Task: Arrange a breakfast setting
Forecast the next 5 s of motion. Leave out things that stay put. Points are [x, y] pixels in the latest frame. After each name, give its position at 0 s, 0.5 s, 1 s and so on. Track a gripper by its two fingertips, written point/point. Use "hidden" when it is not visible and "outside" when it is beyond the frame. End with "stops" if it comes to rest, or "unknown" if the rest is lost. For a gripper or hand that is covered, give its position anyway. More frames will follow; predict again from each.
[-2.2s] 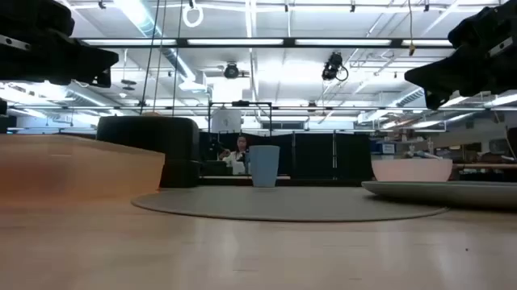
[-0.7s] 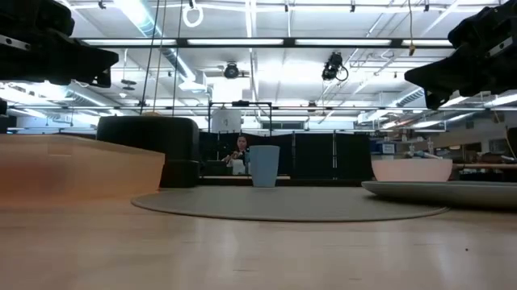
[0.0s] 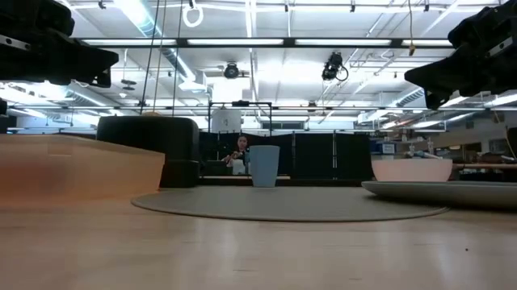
gray plate: [477, 194] [477, 194] [477, 194] [477, 194] [477, 194] [477, 194] [476, 194] [476, 193] [475, 193] [458, 181] [379, 150]
round gray placemat: [290, 202] [290, 202] [290, 202] [290, 202] [290, 202] [290, 202] [290, 202] [290, 202] [290, 202] [278, 203] [269, 203]
robot's right gripper: [405, 77]/[404, 78] [405, 77]/[404, 78] [405, 77]/[404, 78] [404, 67]/[403, 68] [399, 58]/[398, 59] [403, 90]/[402, 91] [473, 142]/[471, 143] outside/[502, 188] outside/[507, 208] outside/[513, 207] [455, 125]/[453, 125]

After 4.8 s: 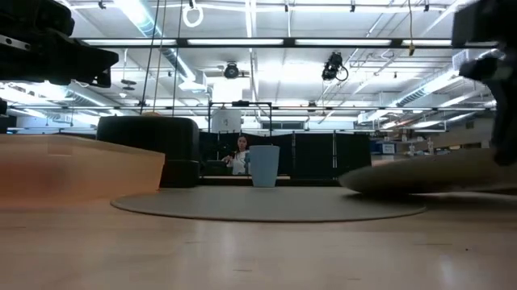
gray plate: [446, 172] [278, 116] [157, 119] [127, 189] [136, 209] [170, 209] [211, 209] stops
round gray placemat: [269, 203] [268, 203] [267, 203] [267, 203] [267, 203] [287, 203] [317, 203] stops
robot's right gripper: [499, 162]/[497, 161] [400, 93]/[397, 92] [333, 153]/[328, 150] [334, 168]/[304, 157] [351, 200]/[341, 194] [388, 207]/[380, 204] [356, 121]/[358, 120] [385, 133]/[398, 129] [382, 158]/[398, 153] [381, 174]/[394, 171] [386, 171]/[391, 170]

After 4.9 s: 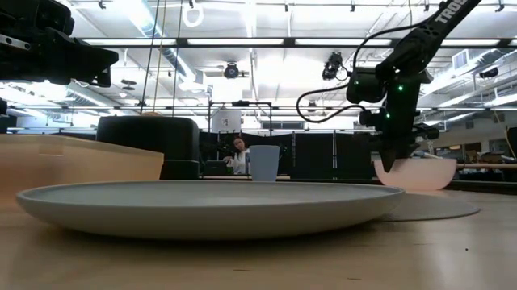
pink bowl: [415, 173] [415, 165] [391, 161] [352, 159] [313, 158] [312, 168] stops
robot's right gripper: [386, 171]/[392, 170] [385, 166]/[386, 166] [365, 136]/[365, 136] [354, 140]/[352, 140] [341, 157]/[339, 156] [334, 163]/[328, 161] [306, 68]/[297, 71] outside [261, 40]/[267, 49] [243, 109]/[251, 109] [255, 145]/[259, 145]

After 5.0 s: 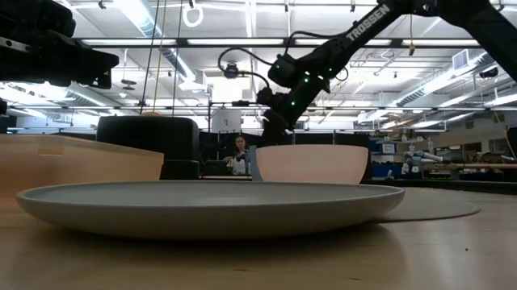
blue cup: [264, 166] [265, 166] [267, 166] [312, 136] [362, 140] [356, 155] [342, 164] stops
robot's right gripper: [255, 145]/[259, 145] [257, 148]/[259, 148] [258, 148]/[258, 148] [294, 110]/[294, 110] [359, 117]/[359, 118] [345, 135]/[345, 135] [332, 146]/[332, 146] [331, 135]/[332, 135] [334, 90]/[333, 93] [354, 39]/[341, 51] [314, 18]/[304, 32]

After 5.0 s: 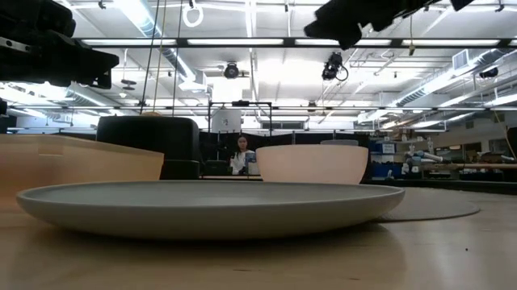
robot's left gripper: [117, 61]/[117, 61] [118, 36]/[117, 36] [146, 72]/[146, 71] [97, 85]/[98, 84] [37, 115]/[55, 103] [40, 138]/[67, 133] [29, 154]/[56, 159] [39, 156]/[70, 157] [43, 165]/[75, 164] [51, 166]/[78, 164] [47, 169]/[75, 169]
robot's right gripper: [314, 18]/[304, 32] [300, 33]/[292, 45] [313, 51]/[302, 61] [330, 77]/[316, 84] [334, 83]/[319, 88] [332, 82]/[317, 87] [333, 83]/[318, 88] [335, 86]/[320, 91] [339, 90]/[322, 95] [344, 93]/[323, 98] [345, 93]/[323, 98]

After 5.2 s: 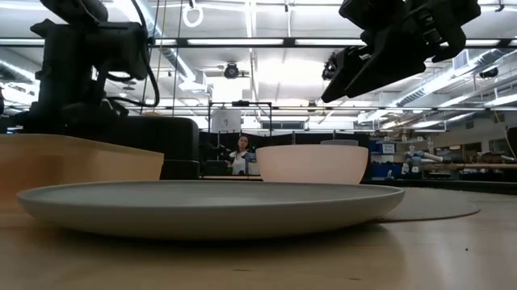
pink bowl: [312, 170] [312, 170] [312, 170] [312, 170] [312, 170] [312, 169] [315, 164] [322, 170] stops
red apple: hidden [69, 128] [198, 100] [234, 131] [230, 143] [234, 143] [229, 165] [231, 162] [229, 165] stops
robot's left gripper: [45, 175]/[69, 179] [81, 139]/[102, 136] [221, 84]/[240, 69] [233, 124]/[256, 121] [221, 143]/[248, 142] [215, 136]/[245, 136] [217, 154]/[248, 154] [217, 158]/[246, 159] [220, 158]/[250, 156] [218, 160]/[248, 159] [222, 164]/[251, 162]
robot's right gripper: [346, 94]/[324, 100] [352, 76]/[329, 81] [356, 37]/[337, 45] [370, 22]/[350, 34] [366, 27]/[348, 37] [368, 32]/[350, 42] [369, 31]/[351, 43] [372, 35]/[354, 47] [371, 34]/[353, 46] [373, 32]/[354, 45] [375, 31]/[356, 45]

